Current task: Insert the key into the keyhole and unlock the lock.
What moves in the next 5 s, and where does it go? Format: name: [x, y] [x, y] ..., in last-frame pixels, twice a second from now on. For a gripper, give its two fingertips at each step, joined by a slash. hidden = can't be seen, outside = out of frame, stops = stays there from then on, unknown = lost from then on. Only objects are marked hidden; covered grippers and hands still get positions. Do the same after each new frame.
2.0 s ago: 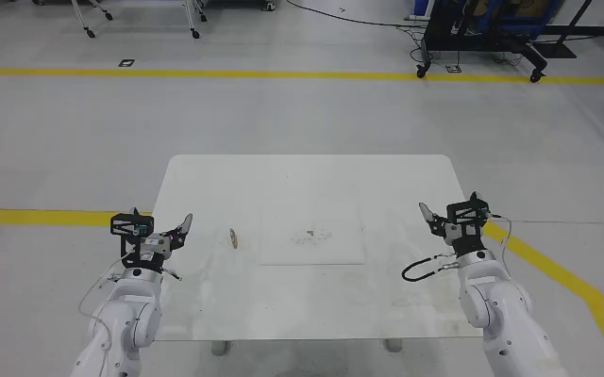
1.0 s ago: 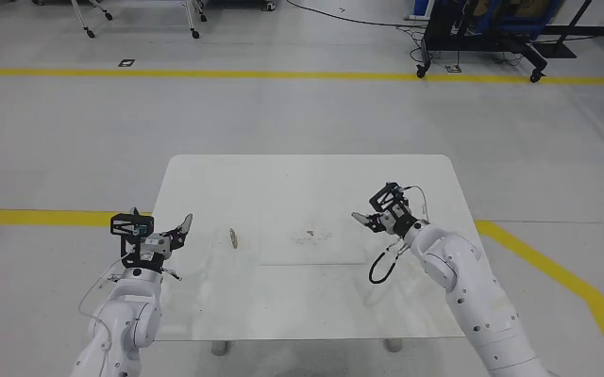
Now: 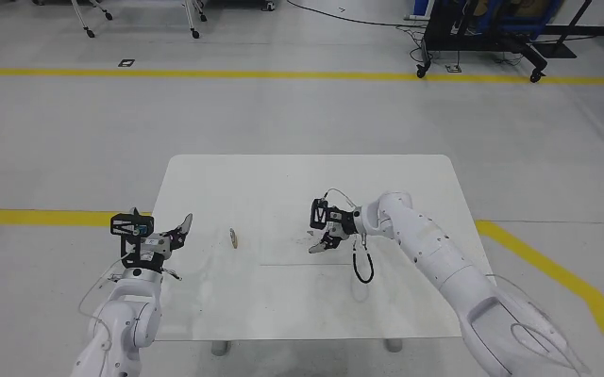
small silver key: [311, 233] [311, 232] [311, 232] [309, 228] [314, 221] [320, 210] [323, 203] [325, 200] [327, 197] [314, 199] [300, 202]
robot's left gripper: [135, 210]/[196, 217] [135, 210]/[196, 217] [135, 210]/[196, 217] [135, 210]/[196, 217] [135, 210]/[196, 217] [135, 210]/[196, 217] [135, 210]/[196, 217] [189, 192]/[234, 208] [252, 187]/[264, 208] [275, 191]/[284, 217] [287, 195]/[291, 204]
robot's right gripper: [310, 255]/[315, 210] [304, 245]/[306, 228] [307, 232]/[307, 232] [307, 230]/[307, 230] [314, 217]/[314, 217] [316, 212]/[316, 211] [329, 194]/[329, 194] [329, 194]/[329, 194] [332, 190]/[332, 190] [314, 195]/[314, 195] [301, 195]/[301, 195]

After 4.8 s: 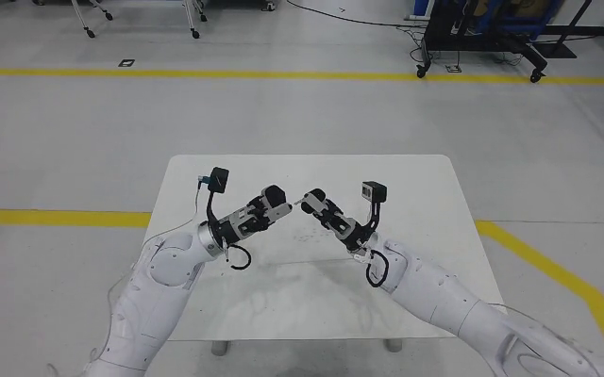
small silver key: [300, 202] [299, 203] [297, 204] [297, 204] [296, 203] [293, 195] [306, 213] [314, 228] [317, 233] [319, 234] [374, 194]
robot's left gripper: [283, 193]/[289, 210] [291, 198]/[294, 203] [297, 202]/[297, 203] [296, 202]/[296, 202] [295, 202]/[295, 202] [288, 196]/[288, 196] [298, 206]/[298, 206] [311, 228]/[311, 229] [313, 232]/[313, 232] [315, 232]/[315, 233] [292, 208]/[305, 240]
robot's right gripper: [305, 194]/[305, 194] [298, 197]/[298, 197] [298, 197]/[298, 197] [300, 198]/[300, 198] [303, 201]/[300, 197] [313, 211]/[303, 197] [311, 236]/[312, 203] [325, 243]/[322, 219] [319, 234]/[318, 229] [320, 231]/[320, 231] [378, 194]/[378, 194]

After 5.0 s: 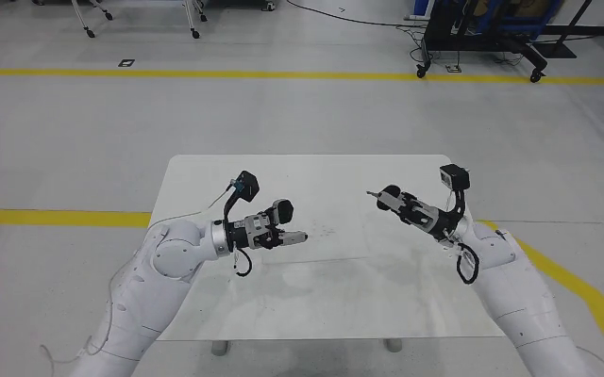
small silver key: [374, 194] [382, 192] [387, 191] [387, 191] [387, 191] [387, 191] [387, 191] [387, 191] [387, 191] [387, 191] [376, 186]
brass padlock: hidden hidden [233, 238] [233, 238] [233, 238] [233, 238] [234, 237] [236, 234] [242, 228] [248, 222] [261, 213]
robot's left gripper: [292, 208]/[305, 240] [278, 206]/[303, 245] [205, 235]/[251, 264] [217, 233]/[243, 244] [224, 230]/[244, 239] [233, 231]/[241, 234] [236, 232]/[237, 232] [231, 230]/[241, 234] [235, 233]/[236, 233] [238, 207]/[239, 207] [268, 203]/[269, 203]
robot's right gripper: [378, 194]/[378, 194] [392, 191]/[391, 191] [392, 191]/[391, 191] [392, 191]/[391, 191] [392, 191]/[391, 191] [392, 191]/[391, 191] [392, 191]/[391, 191] [392, 191]/[391, 191] [392, 191]/[391, 191] [392, 191]/[391, 191] [381, 184]/[380, 184]

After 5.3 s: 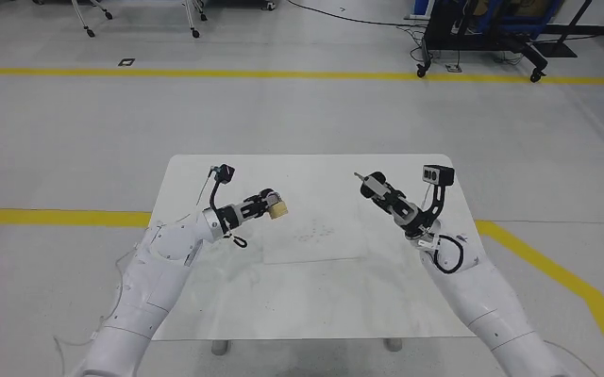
small silver key: [361, 177] [351, 174] [335, 170] [335, 170] [330, 190] [314, 214] [308, 214] [307, 210] [308, 209] [309, 206] [311, 202]
brass padlock: [276, 205] [277, 204] [293, 197] [297, 195] stops
robot's left gripper: [280, 196]/[280, 196] [284, 195]/[284, 195] [303, 192]/[303, 191] [310, 191]/[310, 191] [307, 186]/[307, 186] [306, 186]/[306, 185] [302, 185]/[302, 185] [303, 188]/[303, 187] [303, 189]/[303, 189] [305, 190]/[305, 190] [302, 186]/[302, 186]
robot's right gripper: [365, 178]/[365, 178] [356, 175]/[356, 175] [339, 170]/[339, 170] [343, 164]/[343, 164] [334, 195]/[334, 195] [318, 212]/[318, 212] [313, 217]/[313, 217] [311, 210]/[311, 211] stops

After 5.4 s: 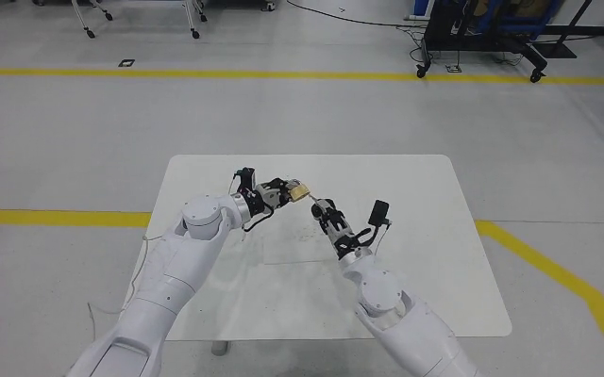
robot's right gripper: [318, 199]/[318, 199] [312, 200]/[312, 201] [310, 201]/[310, 202] [312, 203]/[312, 203] [311, 197]/[311, 210] [320, 191]/[305, 226] [321, 195]/[308, 215] [312, 197]/[304, 211] [309, 197]/[305, 204] stops

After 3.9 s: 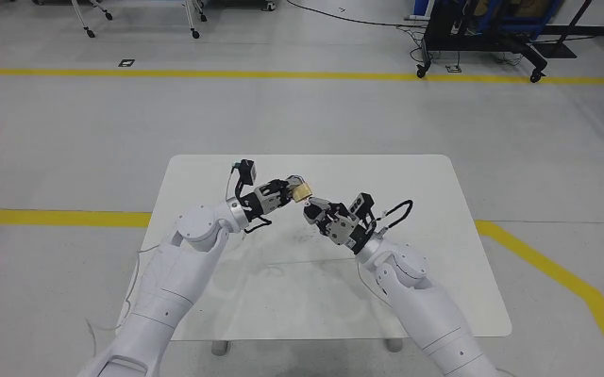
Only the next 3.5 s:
small silver key: [307, 201] [306, 202] [305, 203] [305, 204] [312, 220] [317, 232] [311, 234] [307, 238]
brass padlock: [299, 188] [299, 189] [299, 190] [298, 190] [305, 207] [311, 221] [307, 225] [303, 227]
robot's left gripper: [304, 180]/[304, 180] [305, 181]/[305, 180] [304, 176]/[304, 176] [301, 176]/[301, 175] [310, 197]/[310, 197] [311, 212]/[312, 212] [300, 219]/[320, 203] [277, 178]/[297, 167]
robot's right gripper: [310, 197]/[305, 205] [306, 200]/[305, 200] [310, 201]/[309, 201] [318, 194]/[304, 214] [395, 188]/[353, 218] stops

